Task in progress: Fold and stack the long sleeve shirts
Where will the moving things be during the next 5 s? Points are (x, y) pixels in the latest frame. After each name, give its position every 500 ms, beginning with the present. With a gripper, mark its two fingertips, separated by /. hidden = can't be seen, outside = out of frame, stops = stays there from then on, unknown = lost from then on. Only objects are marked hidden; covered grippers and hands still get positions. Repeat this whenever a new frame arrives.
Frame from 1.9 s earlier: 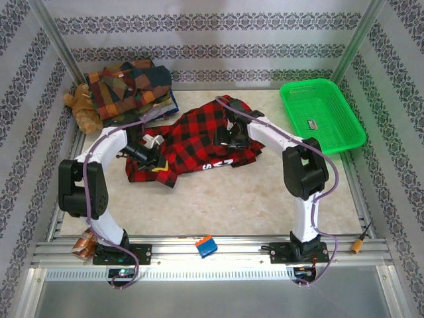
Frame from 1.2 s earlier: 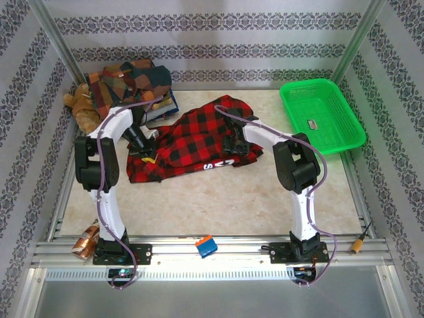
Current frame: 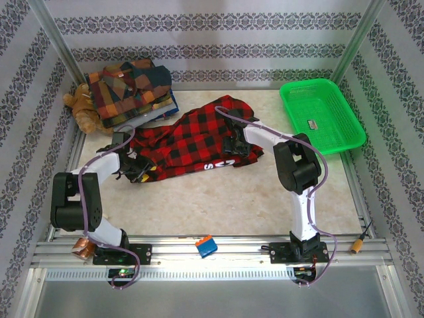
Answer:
red and black plaid shirt: (198, 142) (198, 142) (198, 142) (198, 142) (198, 142) (198, 142) (198, 142) (202, 144) (204, 144) (209, 153) (209, 164)
robot's left gripper: (148, 175)/(154, 168) (151, 174)/(153, 172) (148, 172)/(149, 171) (141, 171)/(149, 163) (142, 168)/(149, 160) (145, 164)/(147, 163) (139, 156)/(140, 156) (132, 164)/(142, 158) (157, 157)/(165, 153) (152, 176)/(159, 173) (150, 170)/(162, 164)
robot's right gripper: (227, 151)/(241, 153) (227, 152)/(241, 153) (228, 151)/(241, 153) (228, 151)/(241, 153) (228, 151)/(241, 153) (228, 151)/(241, 153) (229, 152)/(241, 153) (233, 155)/(246, 157) (238, 144)/(249, 147) (248, 167)/(258, 169) (251, 165)/(267, 171)

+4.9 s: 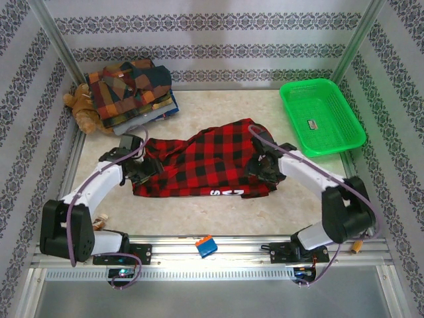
robot's left gripper: (148, 177)/(160, 171) (194, 161)/(206, 159) (250, 173)/(262, 182) (272, 181)/(283, 192) (261, 180)/(271, 191) (265, 183)/(265, 183) (261, 164)/(261, 164) (260, 161)/(260, 161) (257, 157)/(257, 157) (255, 156)/(255, 157) (251, 157)/(251, 157)
robot's right gripper: (249, 173)/(265, 178) (272, 167)/(287, 175) (286, 174)/(299, 186) (301, 169)/(311, 183) (298, 169)/(308, 183) (295, 173)/(303, 187) (277, 182)/(285, 192) (261, 187)/(266, 193) (261, 181)/(264, 185) (268, 170)/(270, 174) (278, 168)/(278, 169)

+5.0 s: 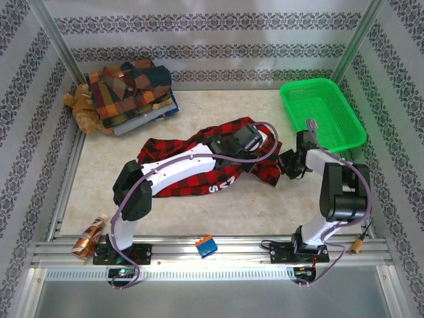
red and black plaid shirt: (210, 159) (209, 158) (211, 160) (214, 162) (215, 164) (213, 164) (206, 163) (201, 162) (202, 163) (208, 167) (221, 177)
green plastic basket: (323, 115) (321, 106) (320, 107) stops
robot's left gripper: (251, 157)/(251, 157) (250, 160)/(251, 161) (242, 172)/(242, 172) (249, 181)/(250, 182) (232, 167)/(248, 176) (153, 182)/(171, 179) (143, 180)/(161, 174) (140, 178)/(158, 170) (139, 183)/(156, 174) (142, 188)/(157, 179) (143, 178)/(160, 168)
robot's right gripper: (278, 167)/(278, 168) (277, 147)/(277, 148) (274, 137)/(274, 138) (274, 112)/(274, 112) (272, 93)/(273, 93) (251, 81)/(251, 81) (222, 68)/(231, 76) (257, 153)/(270, 163) (250, 182)/(257, 187) (272, 188)/(273, 188) (287, 190)/(299, 195)

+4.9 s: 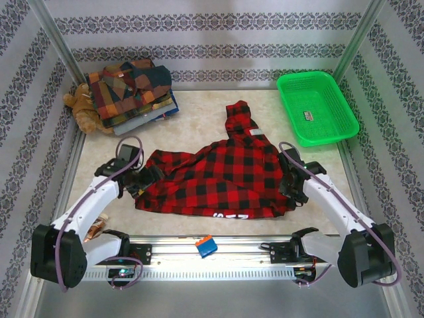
red and black plaid shirt: (221, 177) (220, 176) (219, 175) (217, 174) (215, 171) (215, 171) (215, 172) (216, 172) (216, 173) (216, 174) (212, 174)
robot's left gripper: (144, 189)/(160, 178) (165, 160)/(180, 163) (169, 167)/(177, 171) (170, 146)/(172, 147) (160, 125)/(171, 132) (174, 145)/(192, 147) (172, 182)/(189, 182) (175, 186)/(191, 185) (174, 185)/(189, 183) (172, 186)/(188, 184) (171, 187)/(186, 185)
robot's right gripper: (288, 192)/(296, 196) (264, 166)/(283, 173) (243, 169)/(262, 174) (241, 179)/(258, 184) (242, 183)/(260, 188) (251, 153)/(270, 161) (243, 120)/(258, 126) (237, 122)/(249, 126) (239, 123)/(250, 128) (246, 119)/(246, 119) (241, 99)/(248, 105)

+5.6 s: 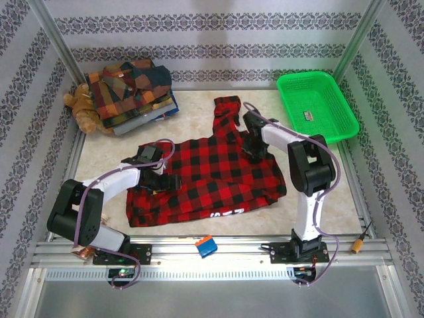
robot's left gripper: (161, 190)/(177, 187) (160, 189)/(176, 185) (158, 155)/(174, 150) (142, 149)/(159, 146) (140, 142)/(154, 139) (144, 140)/(156, 139) (152, 144)/(153, 144) (150, 139)/(150, 139) (151, 134)/(151, 134) (152, 141)/(152, 141) (147, 133)/(148, 133)
robot's right gripper: (248, 152)/(254, 156) (267, 162)/(276, 169) (243, 118)/(253, 122) (243, 123)/(252, 125) (244, 127)/(249, 128) (244, 127)/(248, 128) (246, 128)/(247, 129) (247, 115)/(247, 115) (256, 109)/(256, 109) (252, 126)/(252, 126) (256, 110)/(256, 110)

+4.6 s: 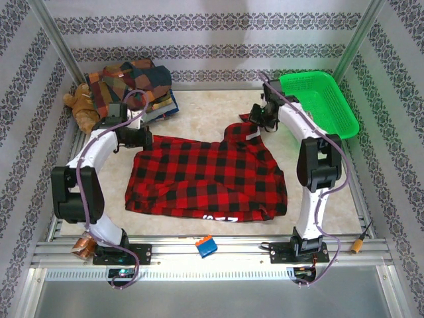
red and black plaid shirt: (209, 176) (203, 173) (202, 175) (203, 181) (202, 185) stops
robot's left gripper: (151, 139)/(151, 139) (144, 133)/(144, 133) (138, 145)/(138, 145) (134, 160)/(134, 160) (133, 174)/(134, 174) (128, 159)/(147, 153) (171, 164)/(189, 160) (170, 175)/(187, 170) (170, 176)/(188, 171) (172, 175)/(189, 170) (173, 169)/(190, 164)
robot's right gripper: (253, 122)/(253, 122) (256, 114)/(257, 115) (262, 133)/(262, 133) (258, 164)/(258, 164) (259, 182)/(260, 182) (259, 165)/(273, 172) (259, 140)/(271, 144) (259, 138)/(269, 142) (259, 135)/(259, 135) (260, 126)/(261, 126) (243, 123)/(255, 126)

